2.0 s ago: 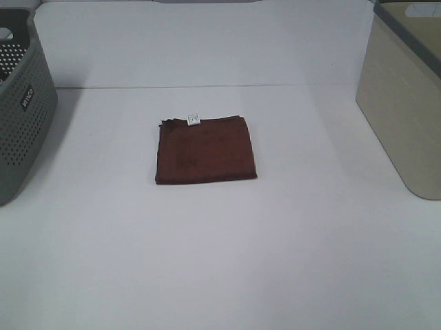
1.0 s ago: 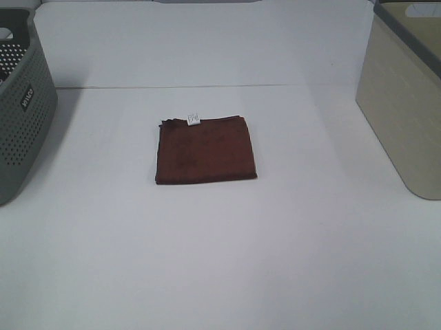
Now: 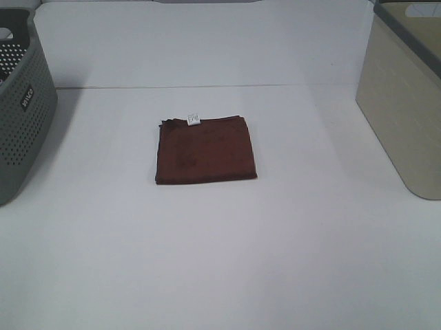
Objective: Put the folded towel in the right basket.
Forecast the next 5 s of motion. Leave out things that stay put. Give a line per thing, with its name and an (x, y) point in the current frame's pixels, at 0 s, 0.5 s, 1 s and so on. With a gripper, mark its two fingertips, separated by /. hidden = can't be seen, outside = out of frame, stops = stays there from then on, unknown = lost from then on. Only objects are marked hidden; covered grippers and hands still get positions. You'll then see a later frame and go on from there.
black robot gripper: outside outside outside outside outside outside outside (311, 146)/(359, 145) (262, 130)/(303, 137) (240, 127)/(275, 141) (240, 135)/(270, 151)

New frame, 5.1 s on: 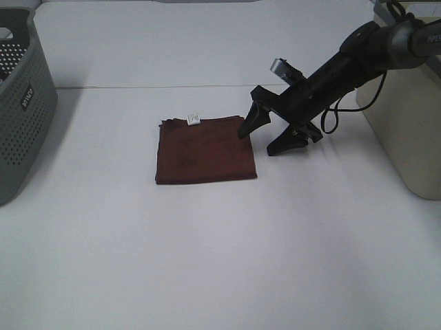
folded brown towel: (205, 151) (205, 151) (182, 153) (201, 144) (252, 110) (332, 45) (400, 18) (437, 41) hidden hidden hidden
black robot gripper: (240, 138)/(269, 153) (216, 133)/(248, 146) (214, 148)/(218, 150) (224, 126)/(227, 127) (258, 79)/(261, 80) (289, 45)/(292, 46) outside outside outside outside outside

